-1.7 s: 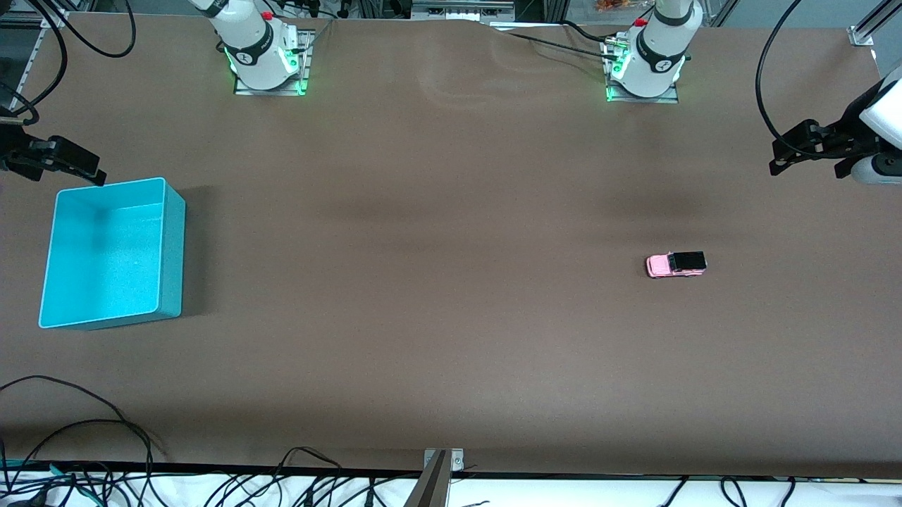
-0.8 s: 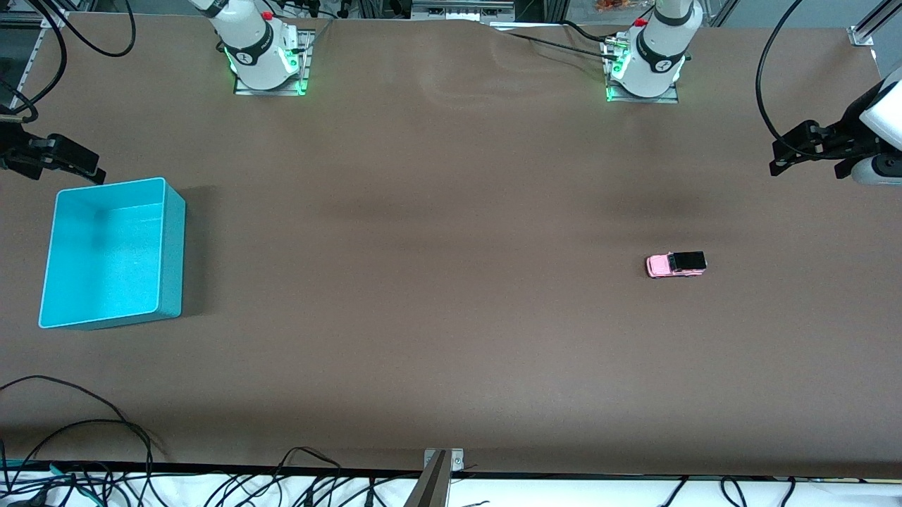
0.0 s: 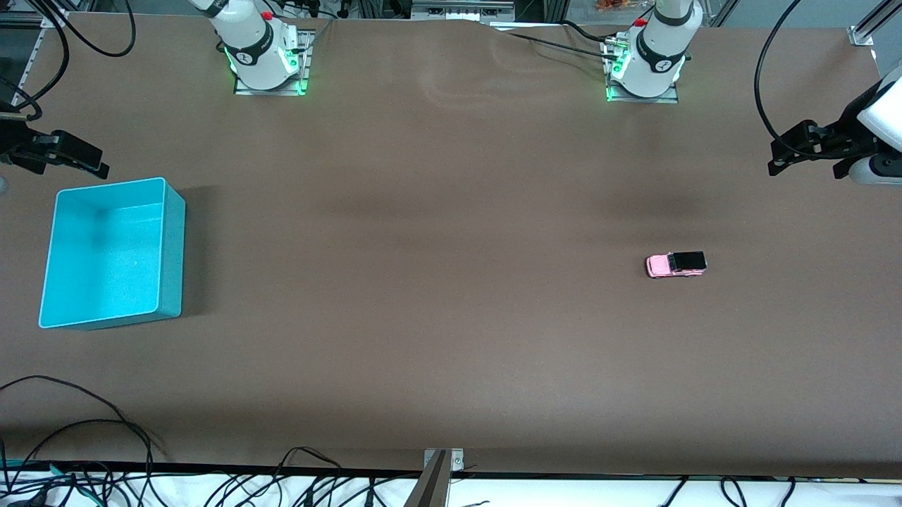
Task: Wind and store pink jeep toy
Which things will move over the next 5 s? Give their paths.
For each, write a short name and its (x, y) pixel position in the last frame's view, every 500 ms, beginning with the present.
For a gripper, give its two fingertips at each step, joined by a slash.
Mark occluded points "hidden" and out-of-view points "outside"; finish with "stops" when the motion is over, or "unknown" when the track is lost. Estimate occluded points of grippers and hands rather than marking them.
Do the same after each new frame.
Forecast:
robot's left gripper: (773, 169)/(832, 172) (773, 169)/(832, 172) (775, 170)/(834, 173) (776, 171)/(835, 173) (776, 171)/(835, 174) (776, 174)/(834, 175) (769, 174)/(825, 176) (746, 202)/(797, 203) (715, 229)/(760, 230) (689, 237)/(730, 238) (679, 230)/(716, 248)

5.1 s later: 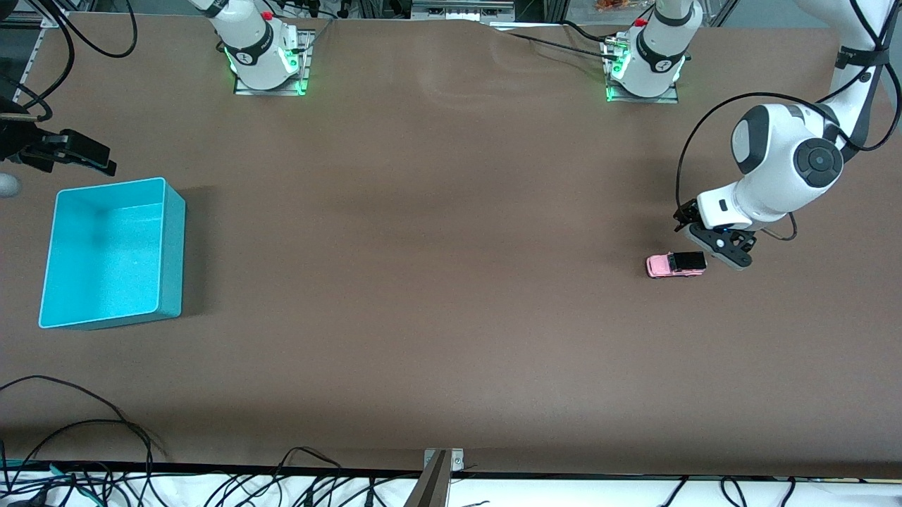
pink toy jeep with black roof: (676, 265) (676, 265) (676, 265) (670, 264) (664, 264) (658, 263) (650, 261) (664, 262) (705, 262) (743, 261) (737, 259)
robot's left gripper: (679, 228)/(713, 252) (685, 233)/(700, 268) (676, 239)/(684, 274) (675, 246)/(681, 271) (676, 251)/(680, 269) (661, 254)/(663, 272) (651, 251)/(652, 269) (666, 252)/(668, 270) (708, 253)/(710, 271) (745, 250)/(748, 268) (732, 245)/(739, 272)

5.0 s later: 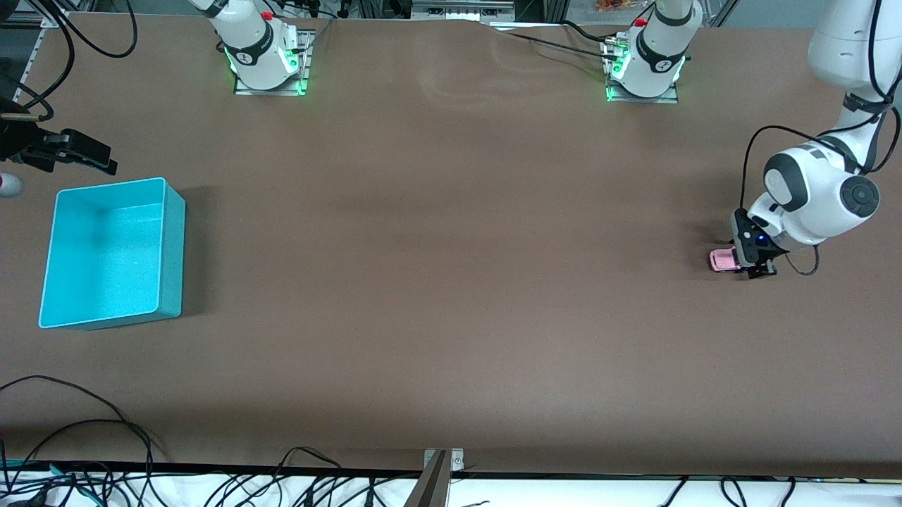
pink toy jeep with black roof: (737, 259) (700, 261) (607, 265) (514, 269) (380, 274) (263, 276) (209, 276) stops
robot's left gripper: (732, 245)/(739, 272) (746, 228)/(747, 267) (791, 251)/(807, 293) (802, 251)/(824, 293) (794, 238)/(825, 280) (786, 214)/(831, 248) (785, 186)/(837, 211) (787, 173)/(843, 194) (786, 170)/(841, 190) (778, 166)/(833, 180) (790, 161)/(848, 173)

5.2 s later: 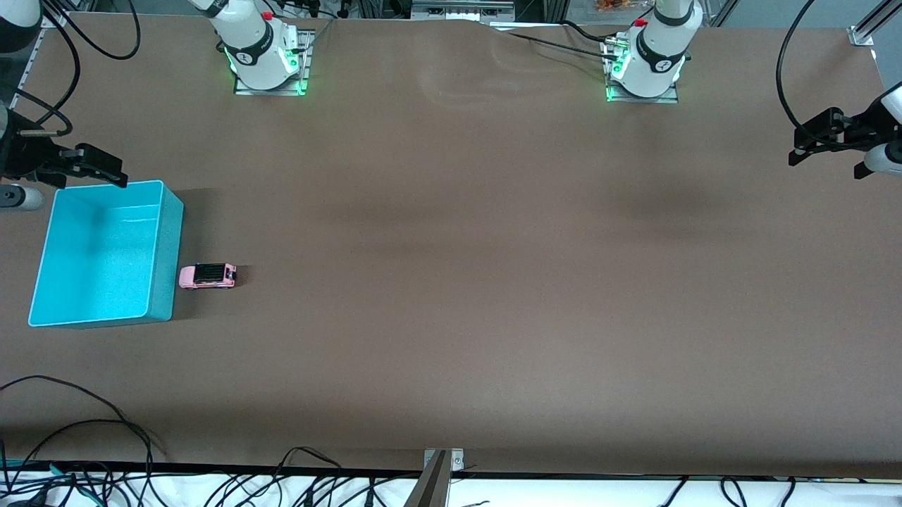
pink toy jeep with black roof: (209, 276) (209, 276) (209, 276) (209, 276) (209, 276) (207, 277) (193, 281) (166, 268) (137, 249) (133, 242) (135, 238)
robot's right gripper: (67, 183)/(122, 182) (107, 209)/(158, 203) (143, 229)/(185, 206) (169, 273)/(196, 240) (192, 291)/(208, 256) (204, 292)/(215, 265) (189, 294)/(198, 274) (159, 279)/(169, 258) (124, 261)/(134, 241) (127, 245)/(135, 224) (122, 239)/(129, 219)

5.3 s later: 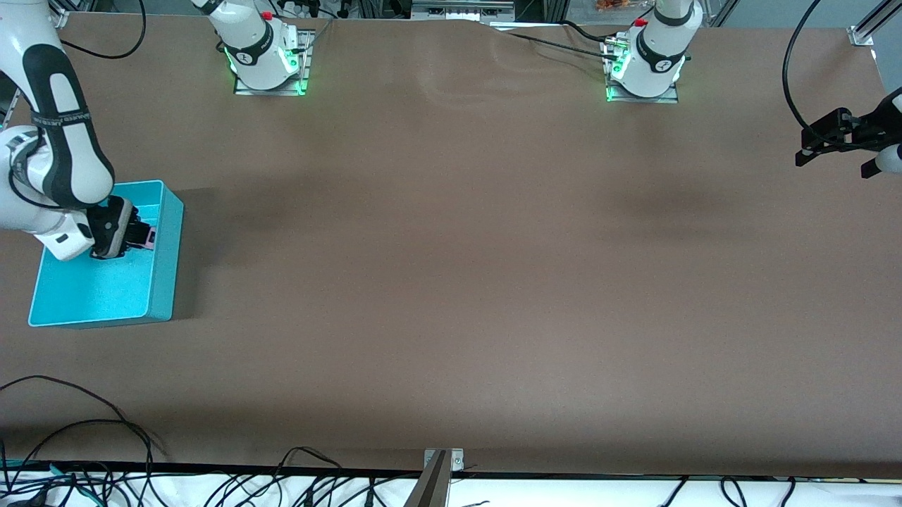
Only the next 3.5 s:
robot's right gripper: (139, 245)/(145, 226) (137, 247)/(146, 221) (104, 261)/(129, 226) (113, 243)/(153, 216) (87, 203)/(139, 192) (78, 171)/(133, 172) (63, 163)/(120, 167) unknown

